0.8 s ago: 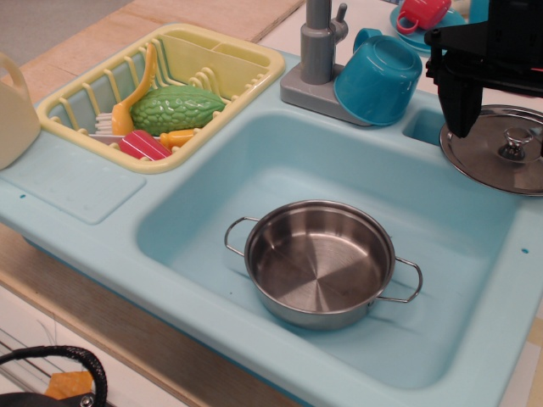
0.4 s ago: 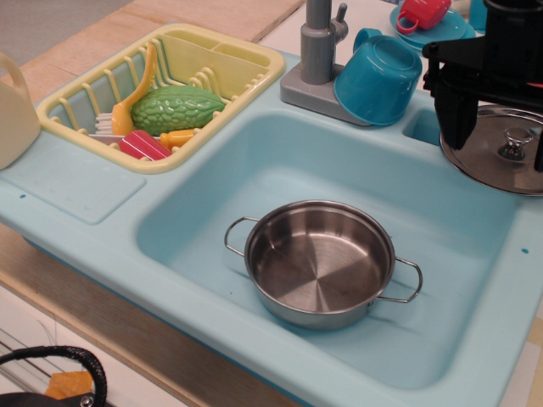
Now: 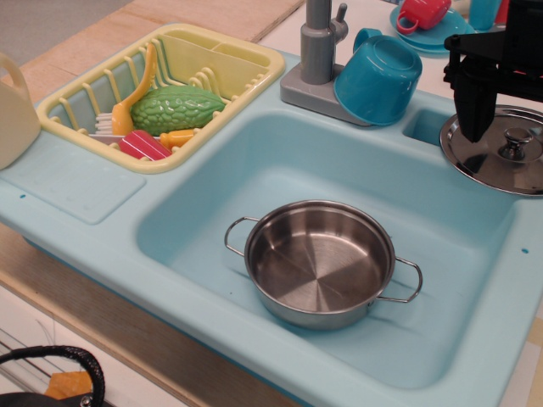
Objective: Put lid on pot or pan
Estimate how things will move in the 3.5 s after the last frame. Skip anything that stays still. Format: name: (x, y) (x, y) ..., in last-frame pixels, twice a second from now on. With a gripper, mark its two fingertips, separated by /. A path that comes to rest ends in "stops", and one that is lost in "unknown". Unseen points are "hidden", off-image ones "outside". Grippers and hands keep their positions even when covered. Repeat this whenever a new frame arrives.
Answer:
steel pot lid: (511, 150) (511, 150) (528, 156) (540, 159) (507, 161) (461, 171) (404, 211) (366, 220)
black robot gripper: (473, 141)/(541, 160) (490, 141)/(541, 161) (515, 152)/(541, 166) (529, 158)/(541, 167) (494, 159)/(520, 168) (446, 169)/(485, 176) (385, 209)/(427, 213) (346, 219)/(388, 220)

